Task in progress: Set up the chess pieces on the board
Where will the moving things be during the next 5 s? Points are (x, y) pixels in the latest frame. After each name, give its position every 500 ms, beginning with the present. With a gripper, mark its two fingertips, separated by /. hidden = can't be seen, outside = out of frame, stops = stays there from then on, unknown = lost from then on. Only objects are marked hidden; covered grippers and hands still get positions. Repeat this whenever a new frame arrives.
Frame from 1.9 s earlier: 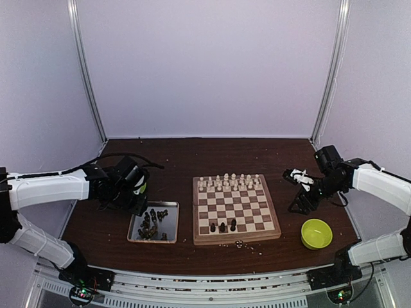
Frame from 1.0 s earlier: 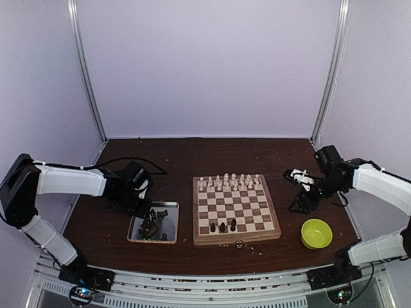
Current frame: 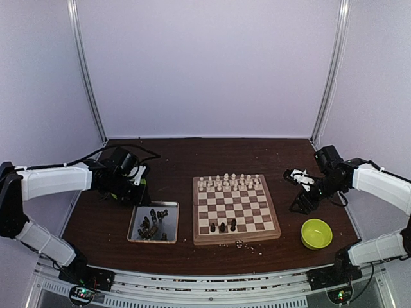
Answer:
robot's left gripper: (148, 201)/(150, 201) (183, 190)/(184, 190) (203, 210)/(204, 211) (201, 215)/(202, 216) (203, 219)/(204, 221) (203, 220)/(206, 224) (199, 213)/(205, 220) (157, 196)/(163, 200) (147, 202)/(154, 207) (137, 213)/(144, 217) (141, 216)/(149, 221)

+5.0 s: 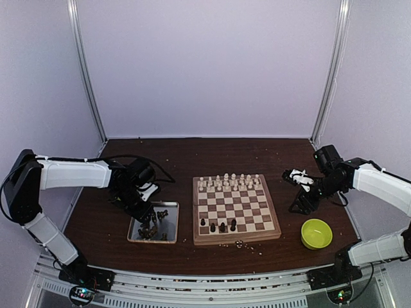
dark chess pawn: (147, 219) (147, 219) (146, 218) (146, 211) (185, 194) (211, 210) (216, 214) (214, 219) stops
robot's left gripper: (141, 216)/(149, 221) (145, 217)/(150, 219) (145, 217)/(146, 218) (146, 210)/(147, 211) (182, 190)/(184, 192) (212, 209)/(213, 210) (217, 212)/(219, 213) (214, 218)/(216, 219) (213, 219)/(215, 220) (214, 218)/(217, 221) (208, 198)/(213, 203)

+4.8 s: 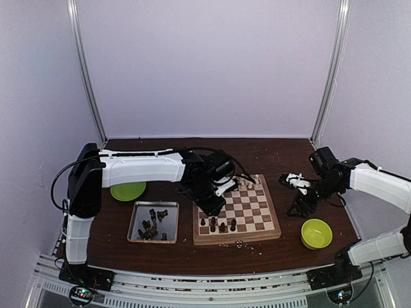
dark chess pawn: (160, 216) (160, 216) (160, 216) (160, 216) (160, 216) (160, 216) (160, 216) (160, 216) (163, 215) (166, 210) (178, 207)
robot's left gripper: (213, 210)/(217, 215) (160, 187)/(166, 192) (152, 199)/(158, 203) (159, 202)/(165, 207) (158, 212)/(162, 216) (158, 211)/(162, 215) (159, 212)/(162, 215) (159, 214)/(160, 216) (167, 211)/(168, 212) (170, 208)/(171, 209) (172, 207)/(174, 208)

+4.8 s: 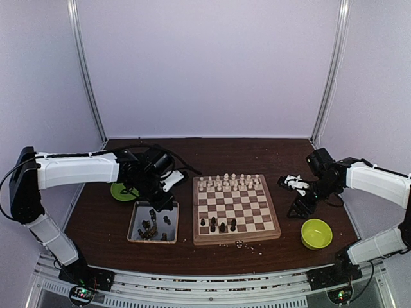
dark chess pawn: (167, 207) (191, 207) (213, 208) (219, 215) (222, 218) stops
robot's left gripper: (170, 206)/(171, 207) (190, 207)/(191, 209) (217, 205)/(218, 206) (221, 214)/(222, 215) (222, 218)/(223, 219) (222, 218)/(223, 220) (223, 217)/(225, 220) (202, 194)/(206, 199) (160, 210)/(163, 217) (163, 217)/(164, 224) (165, 218)/(166, 225)

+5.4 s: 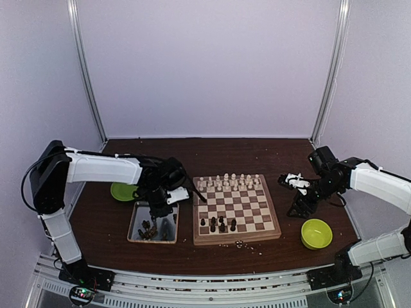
dark chess pawn: (175, 218) (175, 218) (175, 218) (175, 218) (175, 218) (176, 222) (176, 224) (176, 224) (176, 224) stops
robot's left gripper: (162, 208)/(165, 216) (165, 196)/(170, 199) (170, 211)/(175, 213) (171, 214)/(176, 217) (174, 215)/(181, 218) (177, 218)/(182, 221) (175, 221)/(180, 224) (172, 213)/(177, 215) (173, 217)/(178, 220) (172, 218)/(179, 221) (170, 214)/(178, 216)

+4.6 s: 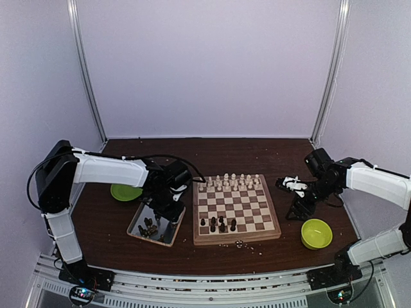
dark chess pawn: (175, 225) (173, 226) hidden hidden hidden hidden hidden hidden hidden hidden (177, 207)
robot's left gripper: (169, 217)/(177, 220) (172, 219)/(179, 219) (174, 224)/(181, 221) (173, 227)/(181, 223) (175, 218)/(182, 215) (165, 215)/(173, 212) (161, 218)/(169, 214) (167, 215)/(174, 210) (167, 213)/(173, 208) (172, 212)/(175, 208) (176, 204)/(178, 203)

